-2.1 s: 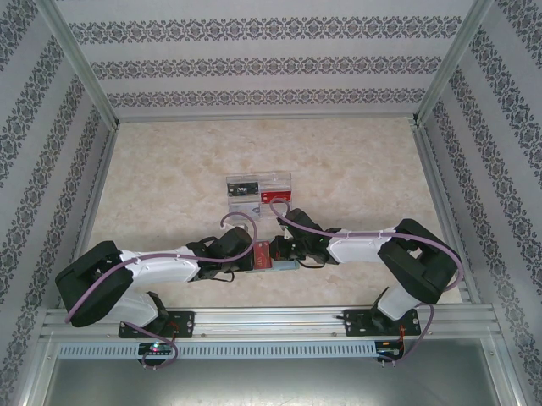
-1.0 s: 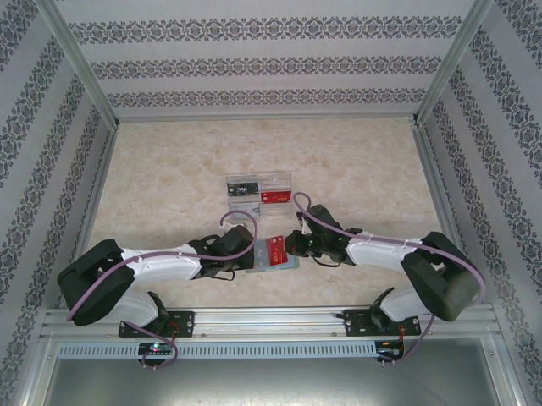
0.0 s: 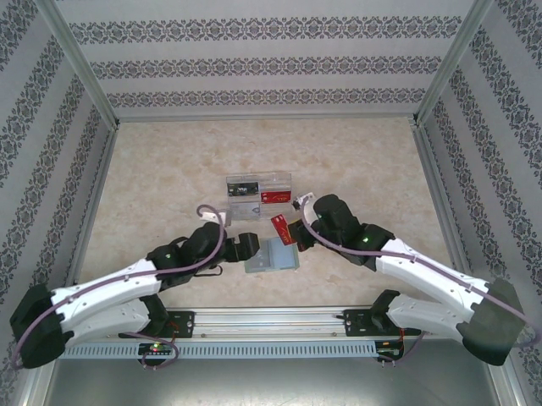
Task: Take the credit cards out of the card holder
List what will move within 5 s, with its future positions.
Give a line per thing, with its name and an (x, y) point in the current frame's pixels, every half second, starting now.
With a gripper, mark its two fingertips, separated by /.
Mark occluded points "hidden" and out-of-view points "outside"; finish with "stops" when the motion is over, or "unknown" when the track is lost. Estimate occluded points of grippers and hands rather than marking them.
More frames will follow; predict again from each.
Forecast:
red VIP card: (282, 229) (277, 215) (273, 201) hidden hidden hidden (276, 199) stops
robot's left gripper: (233, 242)/(256, 240) (206, 248)/(229, 246) (198, 252)/(221, 251) (193, 255)/(217, 253) (191, 255)/(216, 254) (191, 255)/(216, 254) (191, 255)/(215, 253) (199, 256)/(222, 255) (228, 255)/(245, 254) (246, 256)/(261, 256) (251, 257)/(265, 258)
robot's right gripper: (289, 226)/(290, 226) (278, 217)/(278, 216) (274, 206)/(274, 206) (272, 195)/(272, 194) (273, 195)/(273, 194) (274, 195)/(274, 191) (273, 187)/(275, 181) (299, 186)/(300, 186) (301, 232)/(301, 232) (296, 245)/(299, 246) (297, 249)/(301, 249)

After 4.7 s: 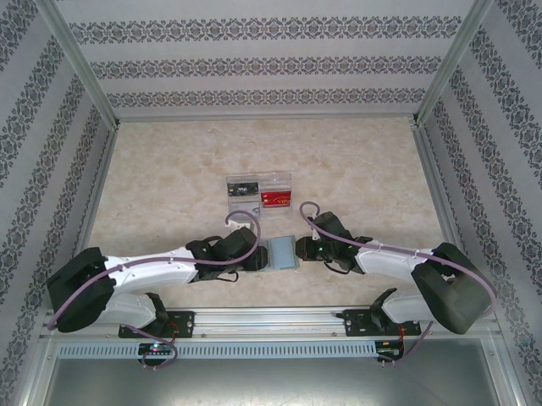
robot's left gripper: (249, 256)/(264, 256) (251, 257)/(265, 257) (251, 258)/(265, 258) (259, 257)/(275, 257) (281, 252)/(294, 253) (268, 248)/(274, 249) (251, 255)/(251, 255) stops
robot's right gripper: (297, 248)/(301, 248) (297, 249)/(301, 249) (297, 249)/(301, 249) (297, 249)/(301, 249) (297, 249)/(301, 249) (295, 244)/(299, 244) (272, 247)/(275, 246) (267, 251)/(271, 251) (269, 254)/(272, 254) (271, 254)/(271, 254) (279, 251)/(279, 251)

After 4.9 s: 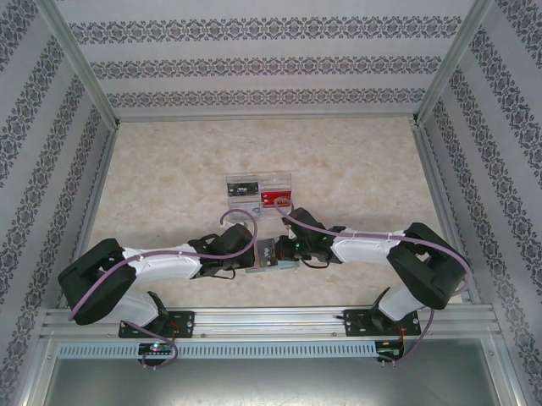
black VIP card: (267, 252) (279, 246) (277, 236) hidden hidden hidden hidden hidden (243, 190) stops
robot's left gripper: (251, 256)/(251, 256) (250, 256)/(250, 256) (238, 245)/(253, 243) (200, 243)/(225, 239) (183, 250)/(207, 246) (178, 254)/(202, 251) (177, 255)/(201, 251) (177, 255)/(201, 251) (177, 255)/(201, 251) (188, 254)/(214, 251) (221, 255)/(239, 253)
robot's right gripper: (277, 252)/(277, 252) (289, 246)/(290, 246) (289, 239)/(290, 238) (269, 222)/(269, 222) (252, 208)/(252, 207) (244, 192)/(244, 191) (246, 189)/(245, 188) (245, 185)/(245, 182) (247, 176)/(248, 172) (280, 182)/(281, 182) (300, 238)/(300, 238)

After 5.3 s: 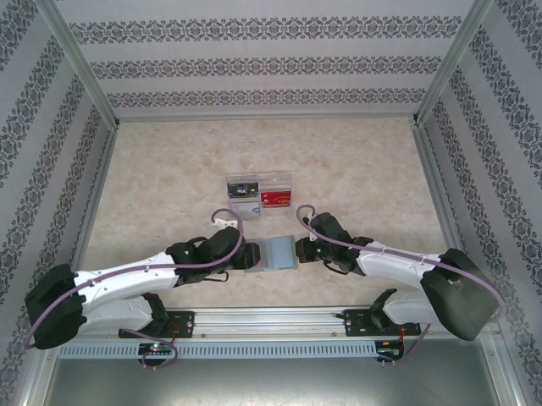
robot's left gripper: (239, 253)/(256, 252) (245, 256)/(260, 255) (250, 257)/(264, 257) (249, 257)/(263, 257) (248, 258)/(262, 258) (257, 258)/(271, 258) (279, 251)/(292, 252) (270, 250)/(279, 250) (246, 256)/(246, 256) stops
robot's right gripper: (297, 248)/(298, 248) (296, 250)/(297, 250) (296, 251)/(297, 250) (297, 251)/(297, 251) (297, 251)/(297, 251) (297, 251)/(298, 251) (298, 250)/(298, 250) (297, 246)/(297, 246) (276, 244)/(277, 243) (268, 248)/(270, 248) (267, 252)/(270, 252)

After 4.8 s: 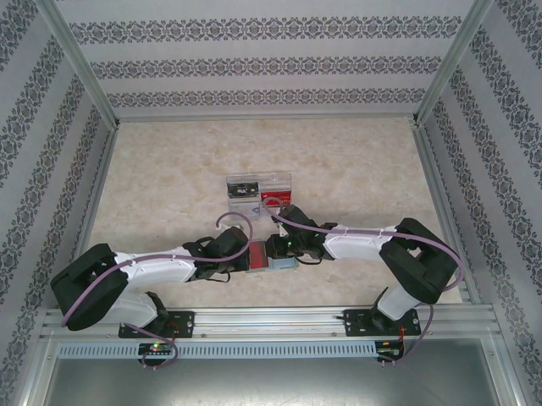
robot's right gripper: (267, 250)/(270, 250) (267, 253)/(270, 253) (268, 253)/(272, 253) (269, 253)/(270, 253) (271, 250)/(271, 250) (272, 250)/(274, 250) (272, 252)/(274, 252) (271, 252)/(274, 252) (271, 252)/(274, 252) (273, 252)/(273, 252) (278, 249)/(278, 249)

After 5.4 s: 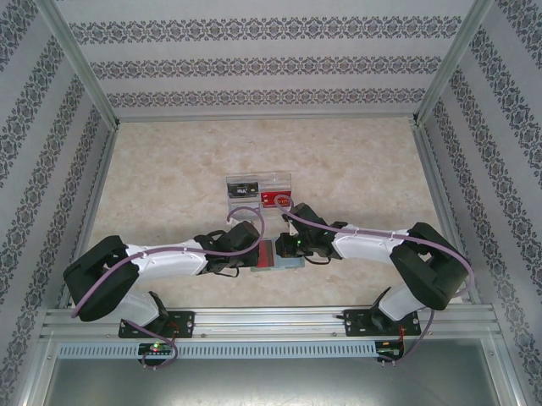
robot's right gripper: (277, 250)/(279, 250) (290, 249)/(292, 249) (290, 249)/(292, 249) (290, 249)/(292, 249) (290, 250)/(292, 249) (291, 250)/(294, 250) (280, 250)/(284, 249) (276, 252)/(280, 252) (276, 253)/(279, 252) (278, 252)/(279, 252) (283, 249)/(285, 249)

